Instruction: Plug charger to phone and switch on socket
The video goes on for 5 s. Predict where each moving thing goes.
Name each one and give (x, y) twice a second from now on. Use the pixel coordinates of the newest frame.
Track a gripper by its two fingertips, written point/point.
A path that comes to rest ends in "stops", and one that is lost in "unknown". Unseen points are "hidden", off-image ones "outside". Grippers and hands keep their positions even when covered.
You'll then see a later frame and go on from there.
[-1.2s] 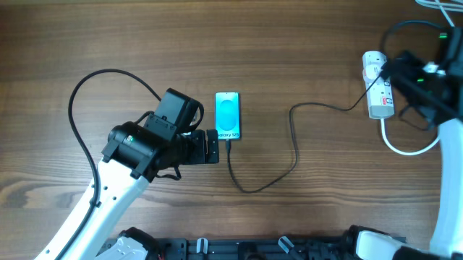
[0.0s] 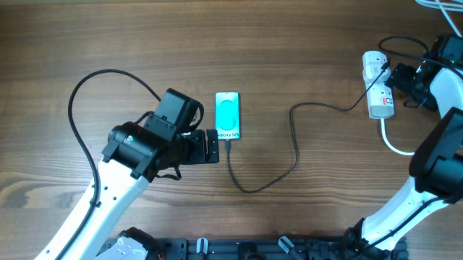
robot's right gripper: (394, 83)/(425, 99) (391, 81)/(422, 97) (390, 82)/(419, 98) (388, 82)/(417, 99) (385, 81)/(415, 99) (390, 112)/(427, 134) (398, 119)/(421, 152) (364, 114)/(404, 129) (330, 136)/(372, 129) stops

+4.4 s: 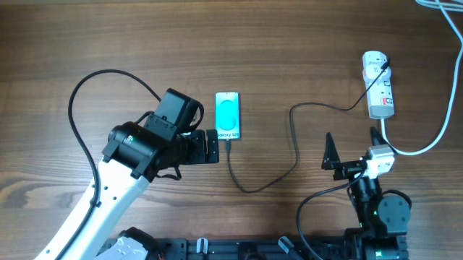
robot's left gripper: (178, 149)/(216, 148) (178, 149)/(216, 148) (178, 149)/(216, 148) (171, 127)/(209, 126) (142, 114)/(179, 118) (129, 139)/(169, 144) (127, 131)/(166, 136) (119, 139)/(158, 137) stops

